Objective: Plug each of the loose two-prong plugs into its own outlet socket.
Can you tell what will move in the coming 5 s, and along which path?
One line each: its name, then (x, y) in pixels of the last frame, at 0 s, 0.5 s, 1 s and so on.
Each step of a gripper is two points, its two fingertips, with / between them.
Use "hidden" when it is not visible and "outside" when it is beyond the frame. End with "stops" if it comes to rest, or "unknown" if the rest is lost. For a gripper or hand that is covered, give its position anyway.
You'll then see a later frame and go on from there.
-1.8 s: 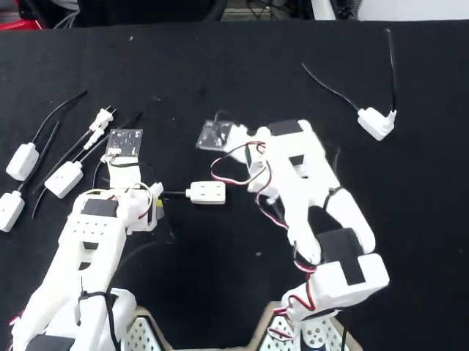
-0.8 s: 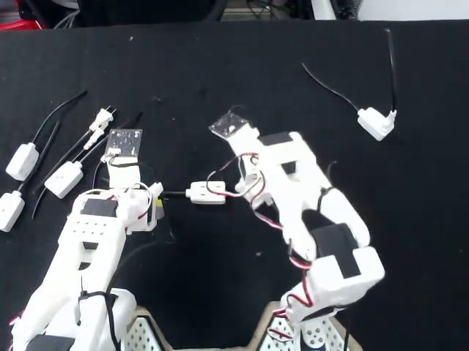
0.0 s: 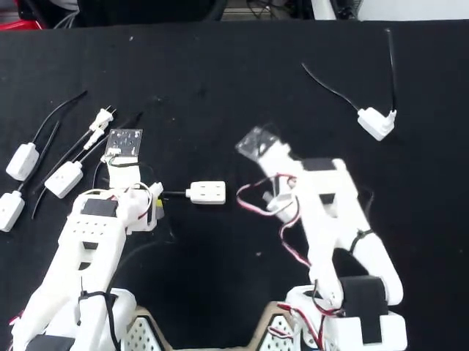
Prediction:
left gripper: (160, 213)/(135, 213) (160, 213)/(135, 213) (160, 213)/(135, 213) (160, 213)/(134, 214) (161, 192)/(128, 199) (161, 184)/(129, 186) (164, 181)/(132, 183) (166, 180)/(133, 182) (151, 172)/(117, 176) (147, 176)/(114, 182) (151, 182)/(121, 186)
right gripper: (270, 205)/(281, 197) (263, 210)/(273, 201) (263, 209)/(273, 200) (238, 206)/(248, 197) (185, 199)/(193, 189) (168, 208)/(177, 198) (168, 210)/(177, 200) (169, 212)/(178, 202) (187, 205)/(197, 195) (213, 196)/(223, 189) (220, 197)/(231, 190)

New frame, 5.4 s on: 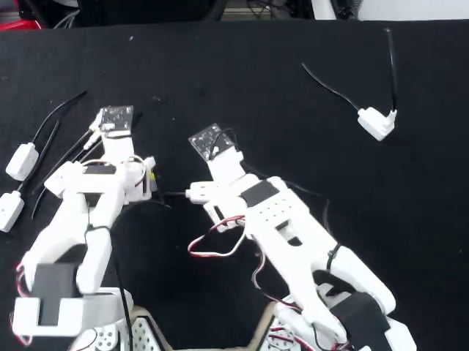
white outlet socket with black cord: (206, 192) (206, 191) (207, 190) (207, 191) (207, 191) (207, 191) (207, 192) (201, 191) (204, 197) (212, 205) (213, 204)
white plug with black cord: hidden hidden hidden (226, 184) (224, 180) (223, 179) (222, 182) (216, 184) (217, 190) (224, 197) (224, 197)
left gripper: (155, 187)/(128, 188) (153, 199)/(125, 200) (149, 214)/(121, 215) (148, 218)/(123, 219) stops
right gripper: (224, 200)/(234, 194) (226, 195)/(237, 189) (227, 189)/(238, 183) (220, 186)/(232, 180) (219, 182)/(230, 176) (218, 181)/(229, 175) (217, 184)/(228, 178) (210, 186)/(222, 180) (212, 192)/(223, 186) (219, 200)/(230, 194) (219, 201)/(229, 193)

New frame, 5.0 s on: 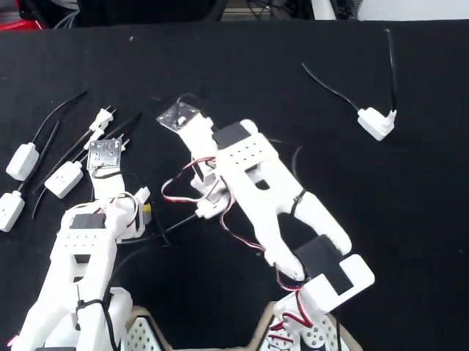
white outlet socket with black cord: (213, 204) (213, 204) (213, 204) (223, 192) (239, 173) (284, 140) (319, 123) (325, 124) (335, 127) (343, 131) (347, 132)
right gripper: (219, 201)/(229, 193) (220, 204)/(226, 193) (221, 206)/(225, 193) (230, 195)/(235, 183) (245, 176)/(251, 166) (289, 143)/(299, 137) (322, 124)/(335, 122) (329, 125)/(341, 124) (338, 130)/(350, 127) (345, 131)/(359, 128) (344, 121)/(364, 121)

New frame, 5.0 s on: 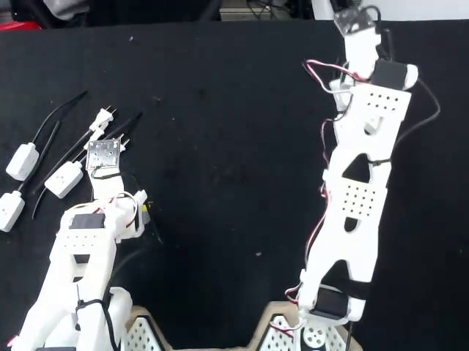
white outlet socket with black cord: (8, 211) (8, 211) (8, 211) (8, 211) (8, 211) (8, 211) (7, 209) (4, 205) (1, 201) (0, 202) (3, 207)
white outlet socket with black cord: (23, 161) (23, 161) (23, 161) (23, 161) (23, 161) (23, 161) (22, 160) (19, 159) (15, 157) (11, 155) (11, 155)
left gripper: (147, 219)/(123, 219) (147, 219)/(123, 219) (147, 219)/(123, 219) (147, 219)/(123, 219) (100, 210)/(77, 216) (53, 201)/(30, 213) (23, 197)/(2, 212) (17, 198)/(1, 215) (12, 199)/(0, 217) outside outside
right gripper: (344, 121)/(364, 121) (345, 94)/(366, 95) (305, 136)/(324, 133) (265, 178)/(283, 172) (259, 189)/(277, 182) (254, 200)/(272, 193) (251, 206)/(269, 199) stops

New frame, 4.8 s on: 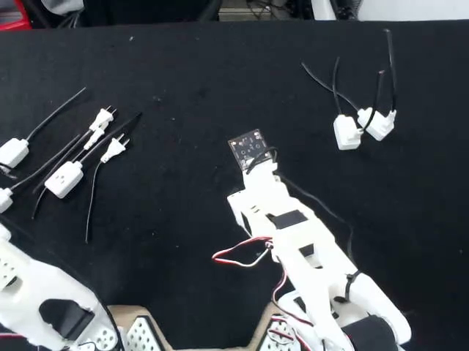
white outlet socket with black cord: (0, 202) (7, 214) (9, 214) (7, 214) (5, 214) (10, 216) (64, 207) (82, 211) (96, 220) (110, 229) (123, 237)
left gripper: outside (26, 222)/(1, 233) (24, 218)/(1, 227) (17, 211)/(1, 224) (14, 209)/(0, 221) (18, 211)/(1, 221) (73, 208)/(54, 205) (92, 213)/(72, 208) (103, 220)/(84, 215) (115, 228)/(96, 223) (131, 233)/(112, 229)

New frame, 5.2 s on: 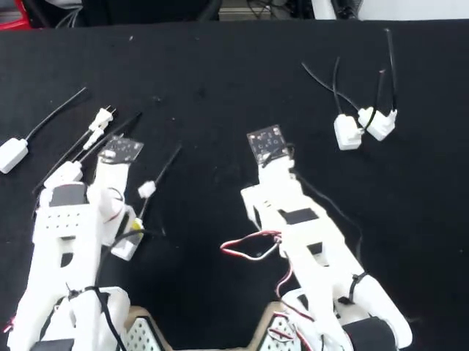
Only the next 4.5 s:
white outlet socket with black cord: (129, 240) (127, 238) (151, 233) (175, 227) (191, 222) (195, 221) (195, 221) (192, 219) (188, 215) (187, 213)
left gripper: (139, 235)/(119, 230) (106, 233)/(86, 228) (136, 234)/(119, 228) (167, 234)/(151, 228) (191, 234)/(174, 226) (168, 189)/(145, 189) (145, 166)/(116, 175) (135, 178)/(105, 193) (118, 199)/(89, 218) (91, 208)/(63, 219)
right gripper: (263, 203)/(281, 197) (263, 203)/(281, 197) (275, 201)/(294, 198) (287, 200)/(306, 198) (292, 199)/(311, 198) stops

